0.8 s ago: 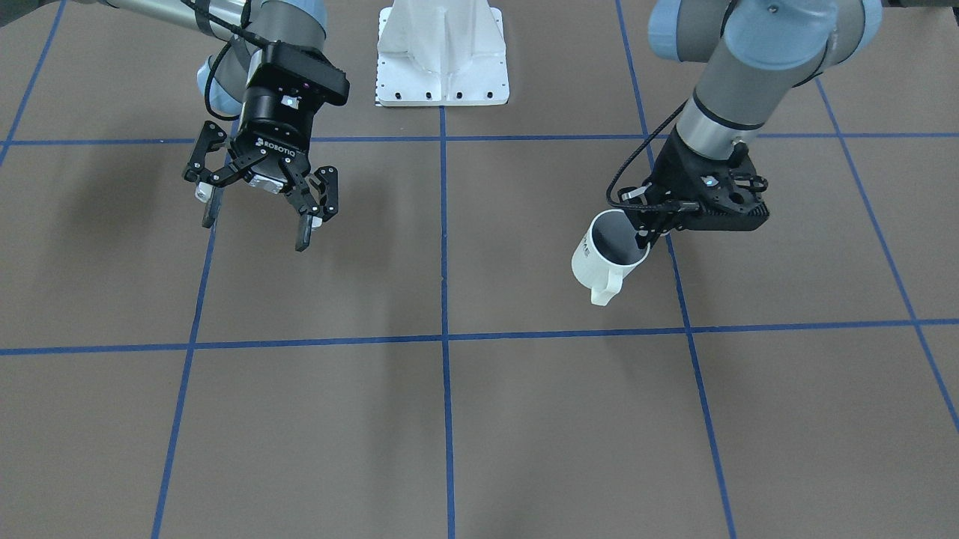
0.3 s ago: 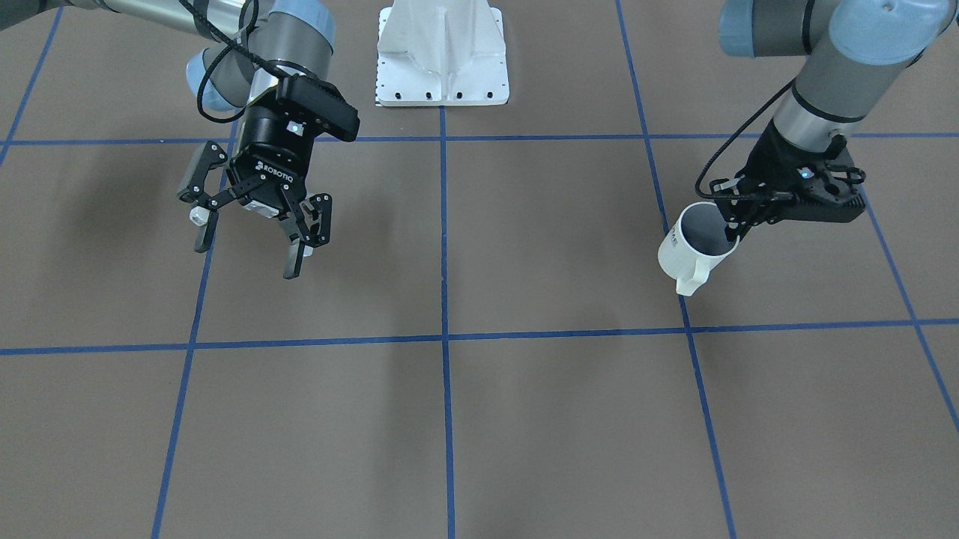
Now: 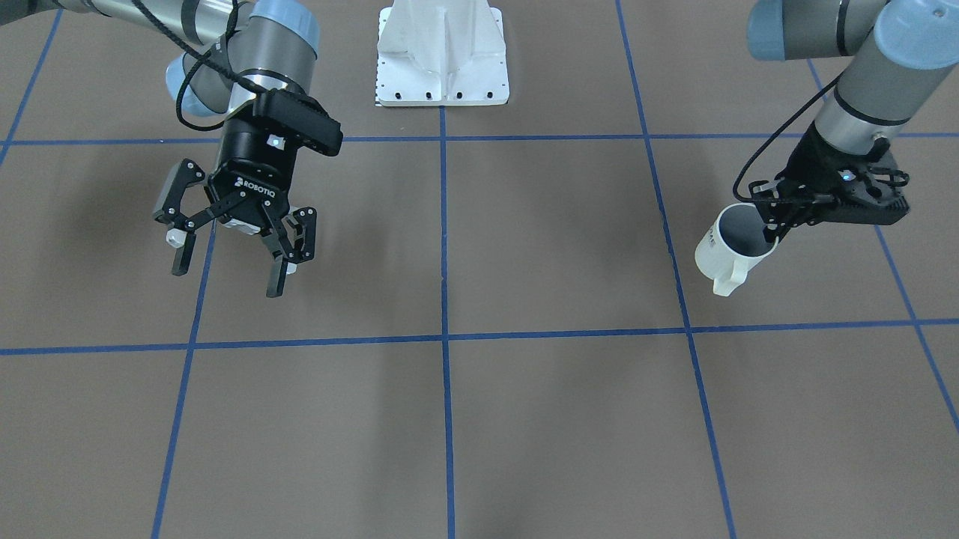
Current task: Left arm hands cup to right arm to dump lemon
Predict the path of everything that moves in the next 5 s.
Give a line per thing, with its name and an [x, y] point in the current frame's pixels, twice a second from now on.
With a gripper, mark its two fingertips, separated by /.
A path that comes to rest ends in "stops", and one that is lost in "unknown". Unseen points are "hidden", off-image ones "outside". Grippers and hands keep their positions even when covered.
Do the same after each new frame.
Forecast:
white mug: [734, 247] [768, 233] [793, 226] [799, 236] [802, 241] stops
robot's left gripper: [771, 238]/[769, 238] [819, 223]/[817, 223] [831, 214]/[829, 214] [835, 226]/[833, 226] [838, 237]/[835, 237] [855, 239]/[821, 234] [918, 237]/[861, 226] outside outside outside outside
robot's right gripper: [270, 298]/[182, 277] [208, 348]/[100, 340] [107, 398]/outside [20, 393]/outside outside outside outside outside outside outside outside

